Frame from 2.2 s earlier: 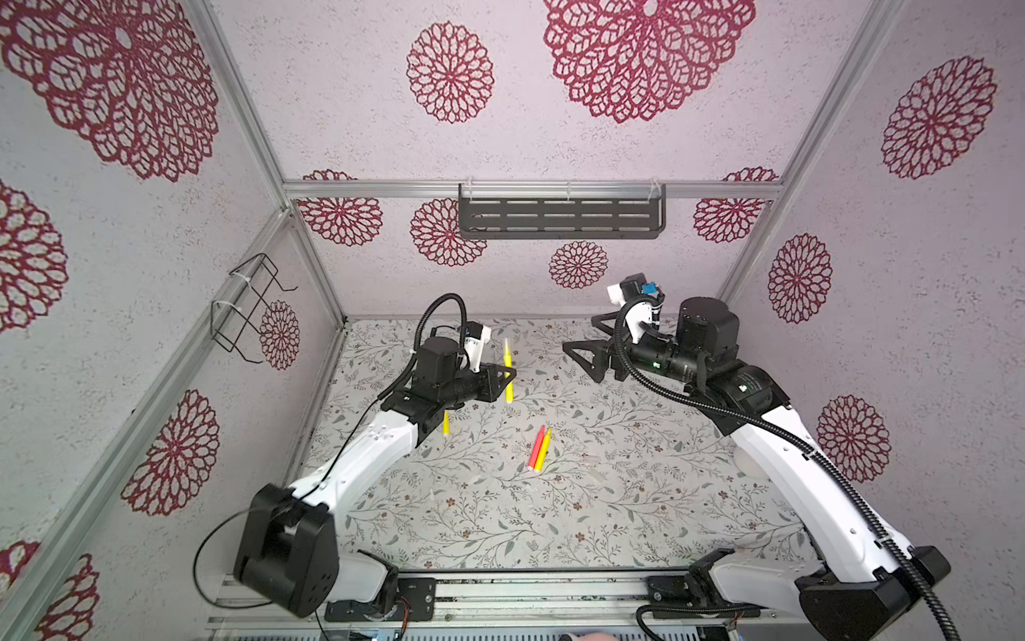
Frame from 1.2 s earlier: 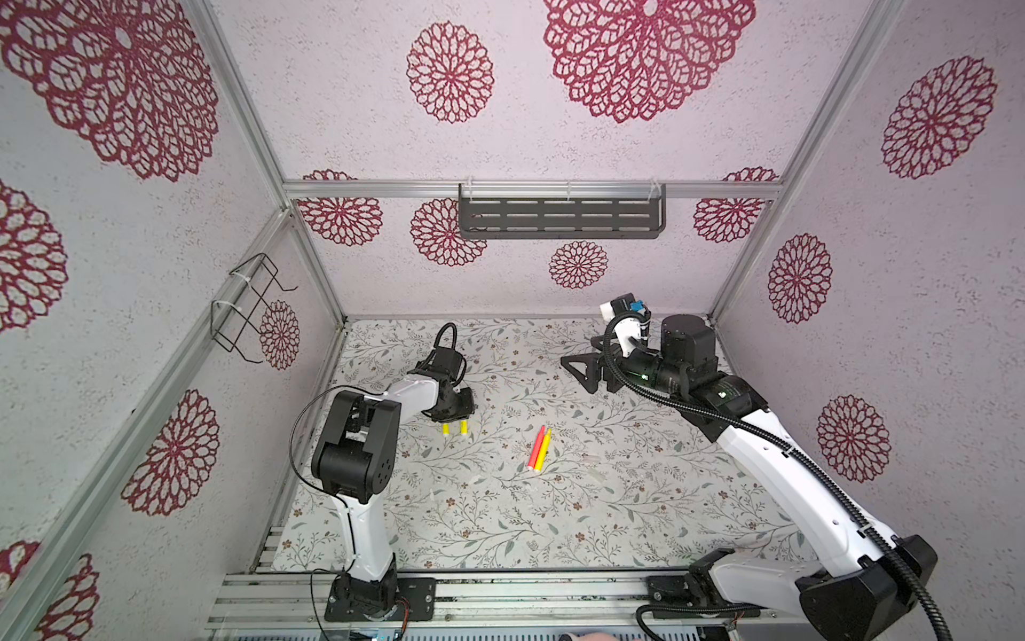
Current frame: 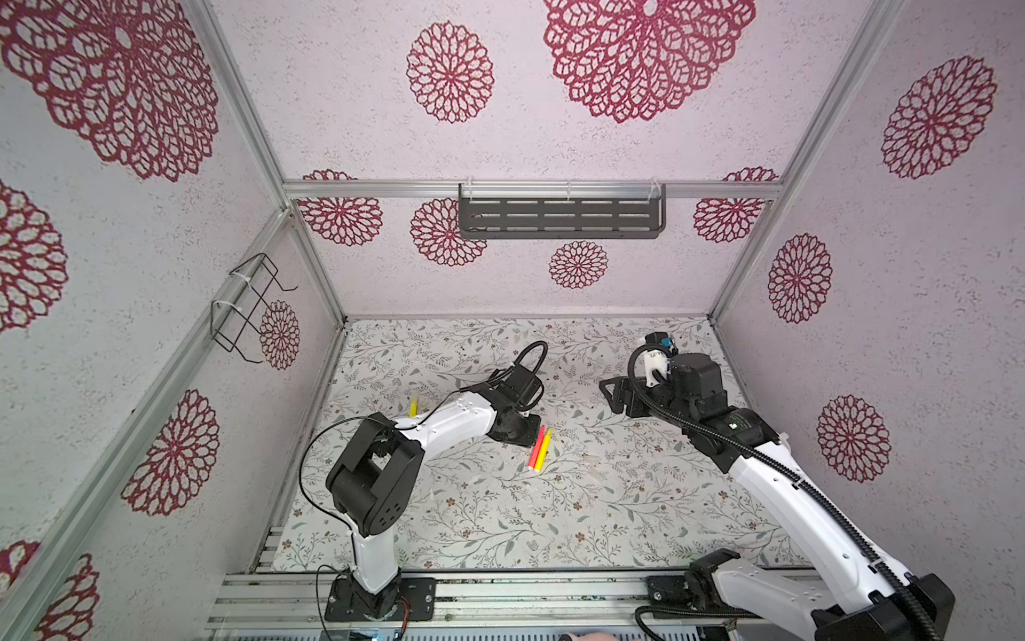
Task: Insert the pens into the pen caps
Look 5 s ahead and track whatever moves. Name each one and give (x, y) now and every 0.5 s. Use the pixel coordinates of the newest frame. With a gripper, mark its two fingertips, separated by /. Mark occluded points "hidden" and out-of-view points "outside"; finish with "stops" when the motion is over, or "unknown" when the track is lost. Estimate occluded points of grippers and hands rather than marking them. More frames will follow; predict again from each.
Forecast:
pink highlighter pen: (536, 447) (536, 447) (536, 447) (536, 447) (532, 449) (525, 446) (523, 425) (516, 429) stops
robot's right gripper: (601, 384)/(632, 383) (601, 381)/(630, 380) (600, 379)/(629, 378) (602, 378)/(631, 376) (610, 380)/(644, 379) (609, 405)/(645, 390) (597, 467)/(605, 437) (590, 463)/(593, 440) (591, 464)/(594, 442) (589, 465)/(591, 444) (590, 468)/(593, 450)

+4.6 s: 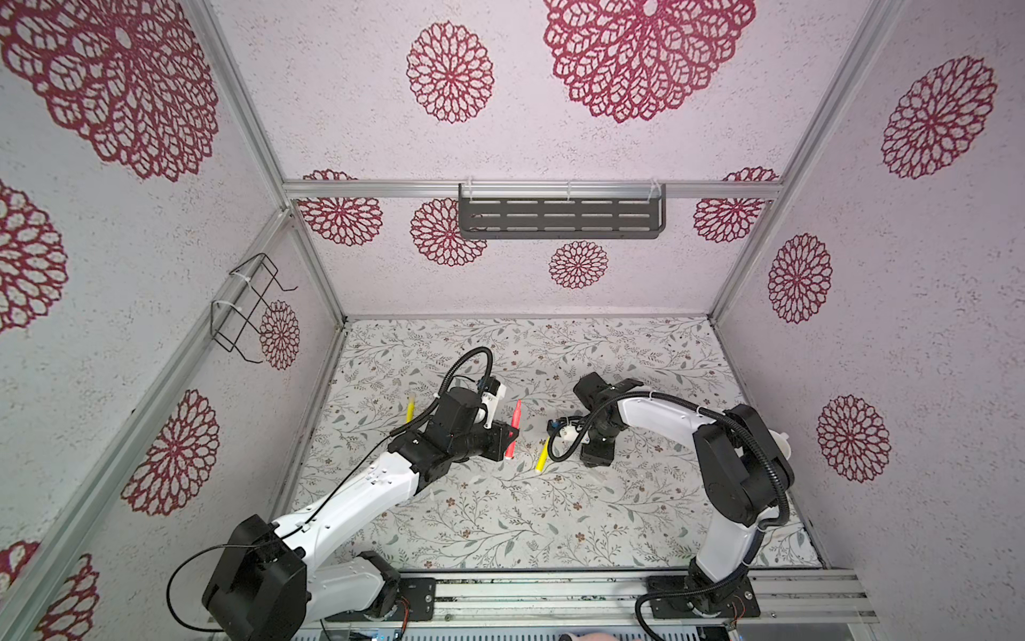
pink highlighter pen: (514, 429) (511, 428) (509, 425) (515, 415) (520, 409) (527, 405) (526, 405) (525, 405) (524, 407) (534, 427) (543, 446)
robot's left gripper: (512, 432)/(517, 434) (510, 431)/(515, 432) (508, 428)/(513, 429) (513, 418)/(517, 420) (520, 412)/(525, 415) (527, 409)/(532, 412) (527, 410)/(532, 413) (525, 409)/(530, 412) (522, 411)/(527, 414) (534, 422)/(538, 426) (543, 449)/(546, 454)
robot's right gripper: (589, 466)/(591, 445) (590, 468)/(593, 451) (576, 452)/(578, 446) (556, 366)/(558, 365) (553, 343)/(554, 344) (557, 335)/(556, 338) (560, 316)/(556, 319) (565, 329)/(563, 329) (595, 376)/(600, 369) (596, 396)/(599, 389) (587, 394)/(590, 385)

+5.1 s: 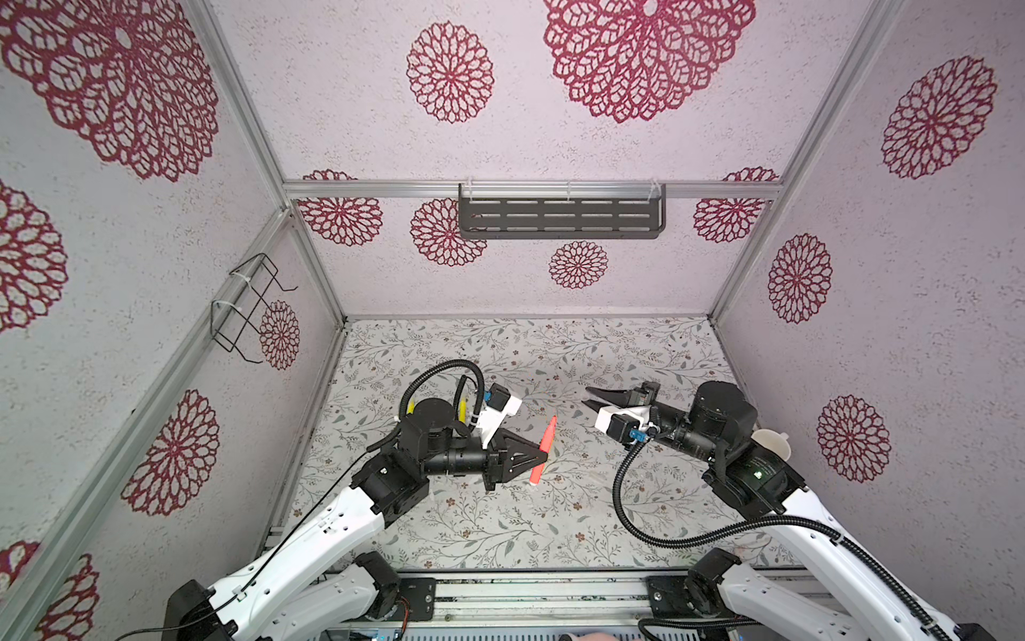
pink highlighter pen: (543, 450) (546, 457) (554, 458) (557, 457) (557, 458) (559, 458) (559, 458) (559, 458) (559, 461) stops
robot's left gripper: (544, 453)/(546, 457) (547, 459)/(548, 463) (555, 461)/(555, 463) (557, 460)/(558, 462) (558, 461)/(559, 463) stops
robot's right gripper: (584, 398)/(586, 390) (579, 409)/(580, 401) (580, 406)/(581, 399) (581, 412)/(581, 406) (578, 417)/(577, 411) (575, 421)/(573, 415) (575, 418)/(573, 413) (575, 419)/(573, 413) (574, 424)/(572, 419) (571, 431)/(568, 426) (571, 436)/(569, 431)

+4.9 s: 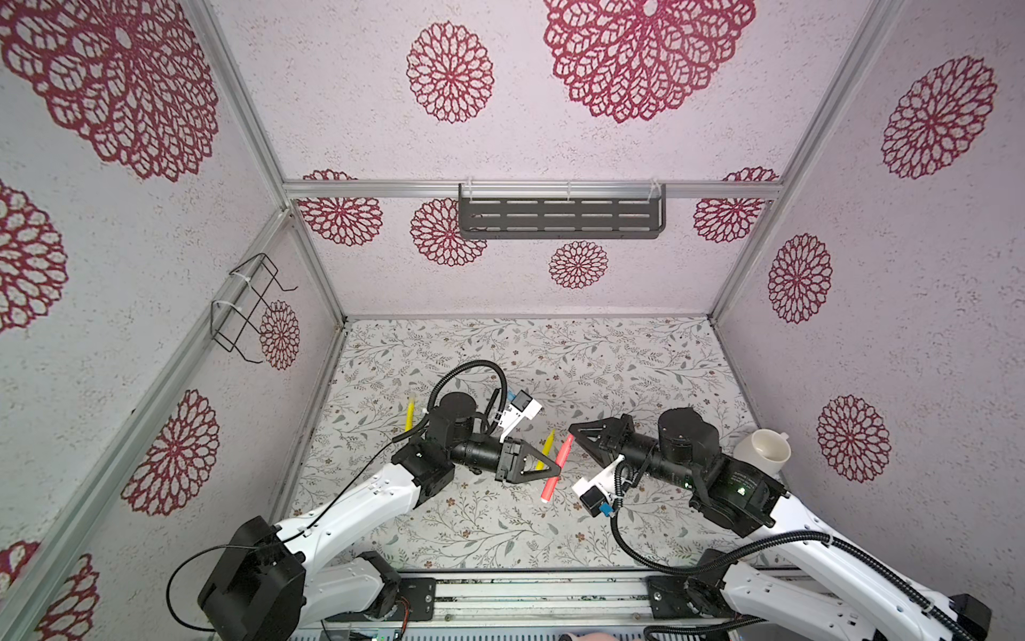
pink highlighter pen: (557, 468) (557, 470) (551, 472) (547, 473) (546, 447) (540, 432) (532, 419) (527, 413) stops
robot's left gripper: (557, 468)/(558, 470) (557, 470)/(558, 471) (553, 471)/(554, 472) (549, 469)/(550, 470) (546, 451)/(547, 451) (544, 441)/(546, 442) (530, 421)/(534, 423) (523, 415)/(529, 418) stops
robot's right gripper: (571, 435)/(569, 430) (571, 436)/(569, 432) (569, 442)/(566, 439) (565, 444)/(561, 441) (561, 474)/(542, 458) (548, 447)/(553, 402) (589, 336)/(635, 316) (557, 369)/(572, 363) (536, 373)/(547, 368) (528, 374)/(538, 370) (524, 378)/(531, 375)

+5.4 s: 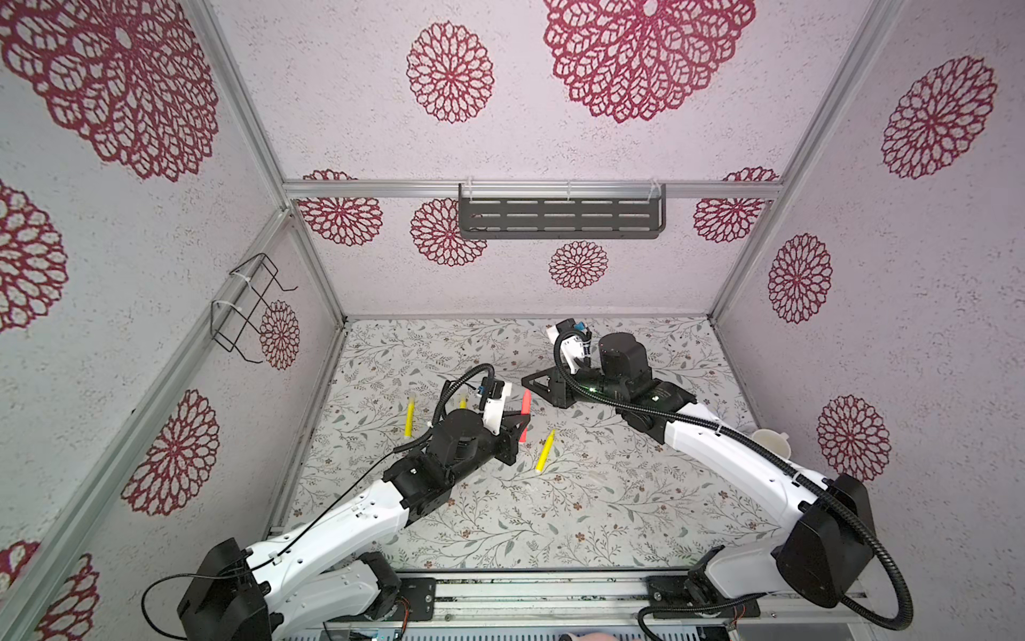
pink highlighter pen: (525, 413) (523, 416) (521, 417) (517, 418) (516, 420) (515, 422) (513, 425) (507, 457) (494, 522) (493, 538) (493, 538)
robot's left gripper: (523, 415)/(529, 418) (522, 415)/(527, 418) (517, 415)/(523, 417) (514, 417)/(519, 419) (512, 417)/(517, 420) (511, 417)/(516, 420) (510, 419)/(515, 422) (508, 418)/(512, 421) (467, 334)/(467, 334) (467, 364)/(475, 365) (514, 457)/(534, 473)
robot's right gripper: (522, 382)/(526, 380) (522, 384)/(526, 382) (518, 386)/(522, 384) (514, 391)/(518, 388) (512, 394)/(516, 391) (510, 395)/(514, 393) (509, 400)/(513, 397) (507, 405)/(511, 402) (510, 499)/(514, 495) (531, 458)/(535, 456) (605, 387)/(610, 386)

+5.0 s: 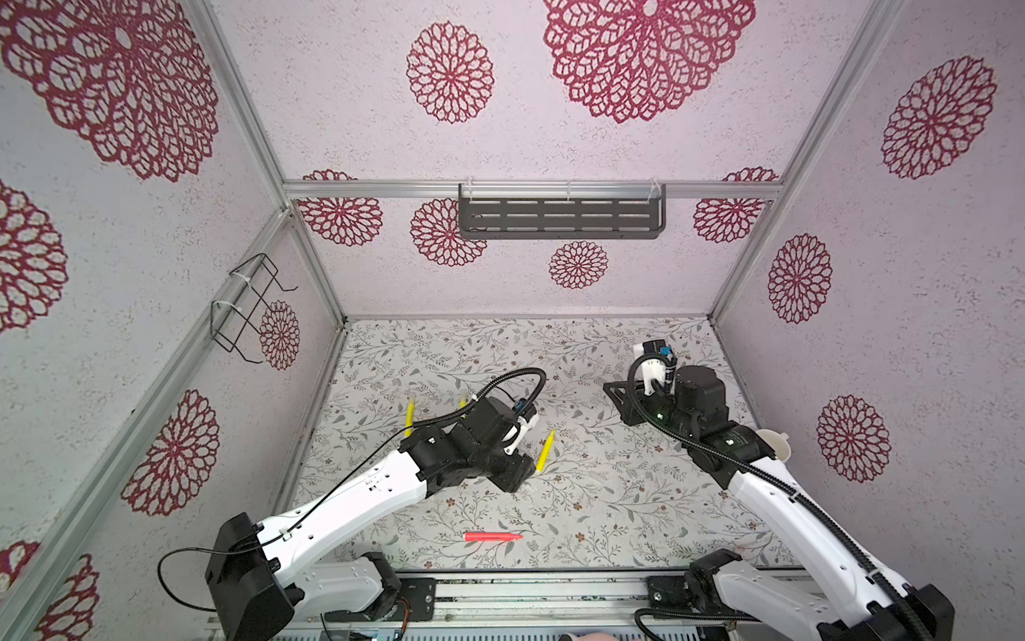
pink highlighter pen: (493, 538) (493, 538) (493, 538) (490, 545) (503, 536) (530, 503) (552, 491) stops
robot's left gripper: (514, 457)/(534, 473) (514, 522)/(540, 561) (493, 532)/(520, 563) (487, 539)/(510, 564) (501, 546)/(506, 551) (536, 491)/(541, 495) (560, 481)/(565, 485) (541, 474)/(571, 504) (541, 489)/(566, 512) (548, 496)/(560, 507) (550, 501)/(553, 503)
robot's right gripper: (605, 387)/(610, 386) (613, 395)/(618, 394) (609, 400)/(613, 398) (609, 400)/(613, 399) (613, 399)/(617, 397) (618, 399)/(622, 397) (624, 397)/(629, 396) (627, 393)/(632, 391) (629, 391)/(634, 390) stops

